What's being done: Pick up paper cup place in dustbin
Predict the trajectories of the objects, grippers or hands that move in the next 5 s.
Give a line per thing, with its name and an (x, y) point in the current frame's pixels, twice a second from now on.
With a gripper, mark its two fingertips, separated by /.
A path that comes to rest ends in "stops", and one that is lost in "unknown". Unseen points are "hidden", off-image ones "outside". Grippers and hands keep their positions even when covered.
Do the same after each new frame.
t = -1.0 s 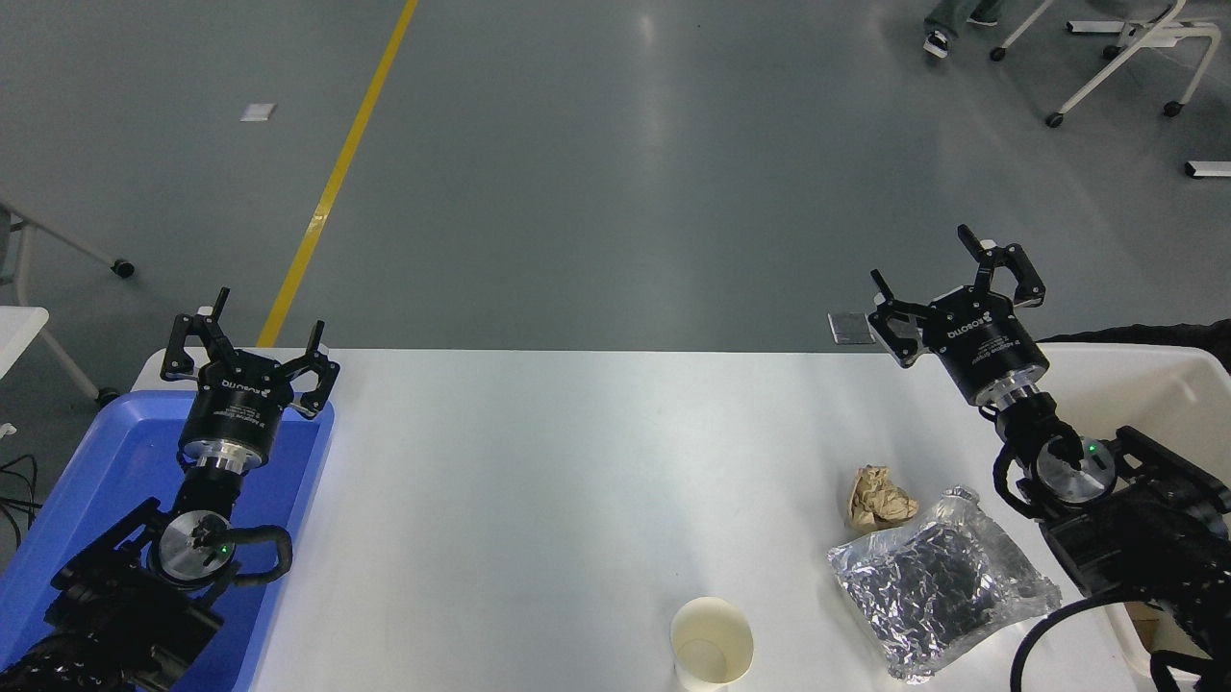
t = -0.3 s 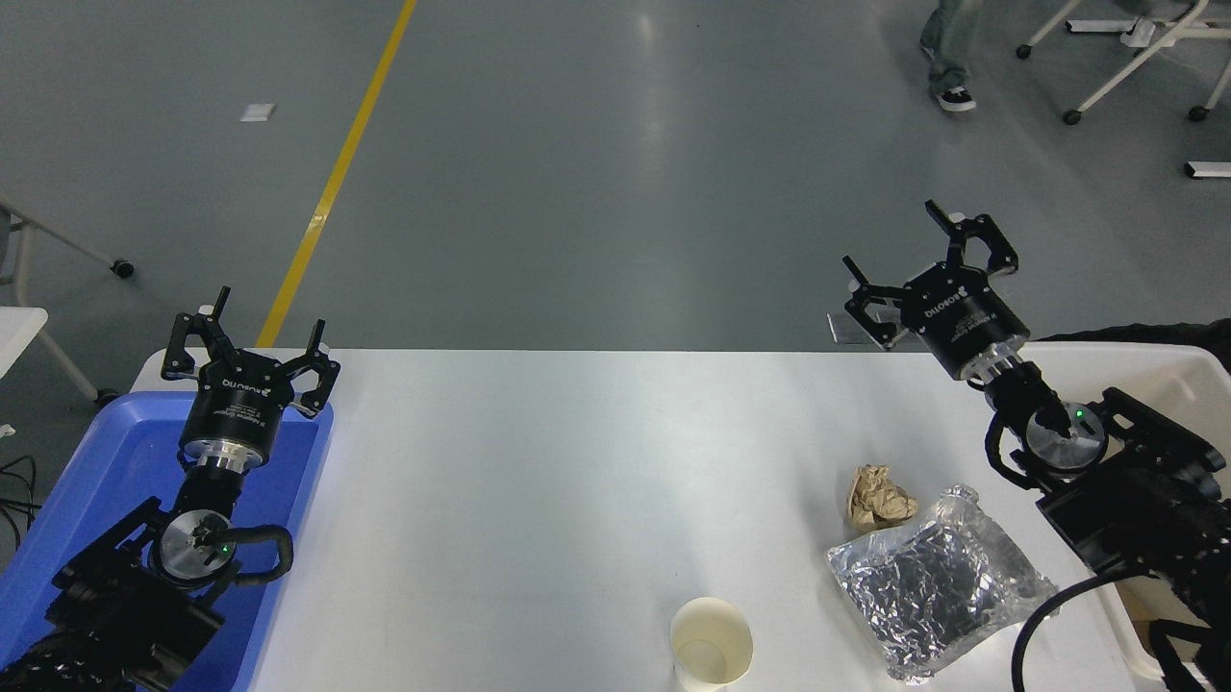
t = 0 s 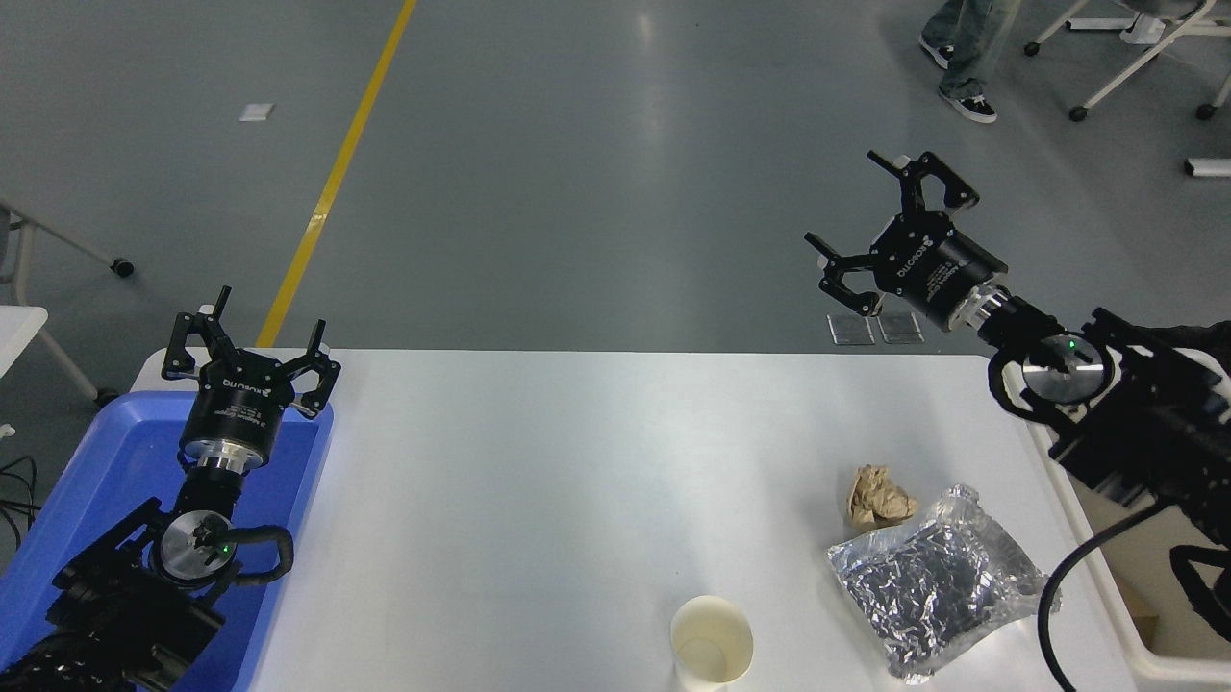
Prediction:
white paper cup: (712, 646) (712, 646) (712, 646) (712, 646) (712, 646) (712, 646) (712, 646) (712, 646) (712, 646) (719, 643) (743, 534)
robot's right gripper: (833, 148)/(791, 230) (715, 205)/(764, 272) (820, 372)/(913, 387) (877, 413)/(988, 414) (864, 430)/(980, 417) (828, 445)/(937, 432) (729, 519)/(826, 524) (694, 604)/(779, 612) (742, 653)/(746, 654) (754, 652)/(754, 652) (787, 569)/(787, 569)

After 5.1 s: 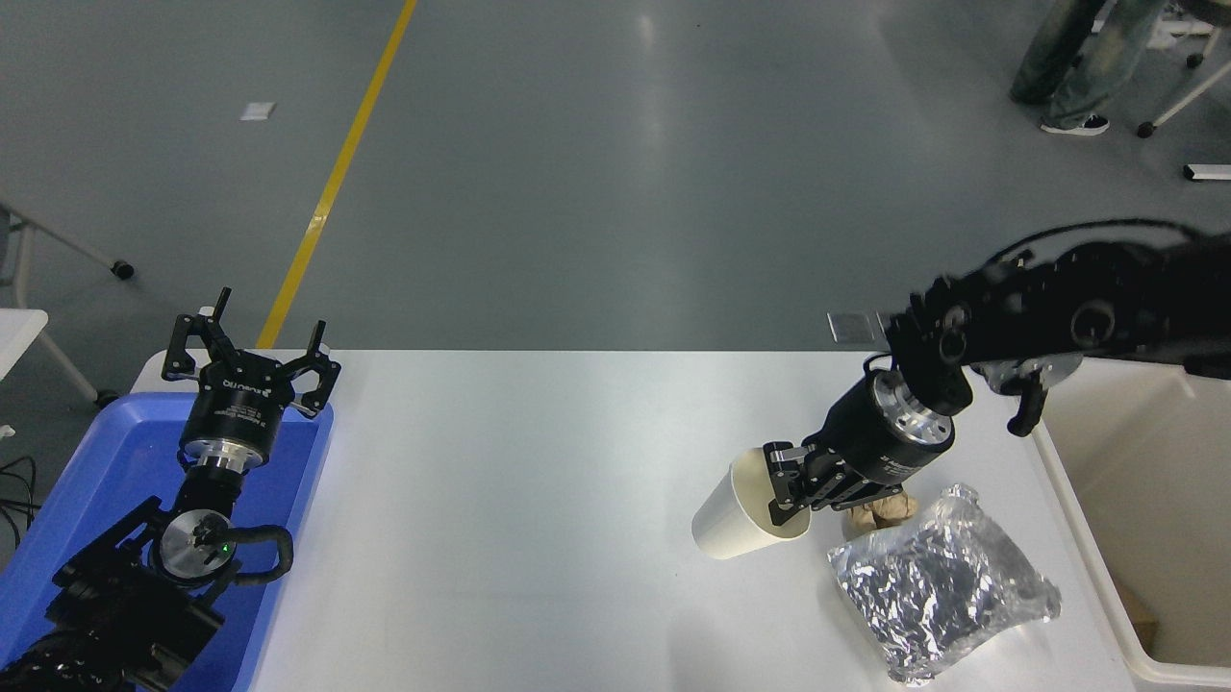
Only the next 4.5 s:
white paper cup: (748, 507) (781, 407) (842, 367) (1098, 347) (1180, 409) (1177, 467) hidden hidden hidden hidden
robot's right gripper: (785, 528)/(785, 528) (800, 395)/(800, 395) (876, 376)/(876, 376) (1162, 352)/(1162, 352) outside (1202, 488)/(1202, 488) (1147, 484)/(1225, 536) (1041, 392)/(1125, 418) (810, 339)/(899, 356) (724, 352)/(824, 352)

